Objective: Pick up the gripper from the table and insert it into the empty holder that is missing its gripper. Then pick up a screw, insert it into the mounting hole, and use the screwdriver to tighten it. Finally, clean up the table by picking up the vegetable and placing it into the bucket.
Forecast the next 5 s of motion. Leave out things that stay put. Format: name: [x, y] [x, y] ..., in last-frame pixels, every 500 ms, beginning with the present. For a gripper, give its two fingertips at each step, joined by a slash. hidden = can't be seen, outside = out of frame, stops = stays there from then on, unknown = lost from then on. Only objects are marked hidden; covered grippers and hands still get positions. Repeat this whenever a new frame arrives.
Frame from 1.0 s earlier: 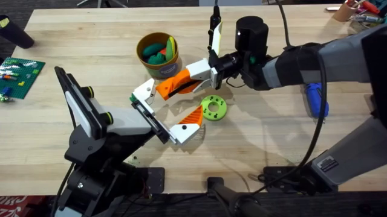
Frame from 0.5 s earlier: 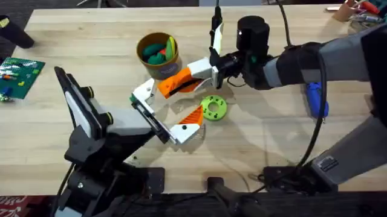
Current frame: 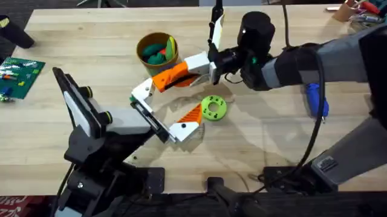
orange gripper finger with black pad: [173, 80] [174, 88] [176, 86] [178, 83] [175, 85] [172, 87] [168, 88] [165, 89] [163, 89] [165, 90] [167, 91]
robot's left gripper: [176, 83]/[201, 105] [175, 83]/[200, 104] [178, 83]/[202, 107] [178, 84]/[202, 107] [178, 84]/[202, 107] [177, 84]/[202, 107] [177, 84]/[201, 106] [175, 83]/[200, 104] [174, 83]/[199, 103] [173, 82]/[198, 102] [184, 89]/[206, 114]
robot's right gripper: [172, 78]/[172, 78] [171, 87]/[171, 87] [174, 85]/[174, 85] [178, 80]/[178, 80] [175, 82]/[175, 82] [171, 86]/[171, 86] [165, 84]/[165, 84] [155, 88]/[155, 88] [154, 87]/[154, 87] [147, 85]/[152, 92] [141, 87]/[152, 100]

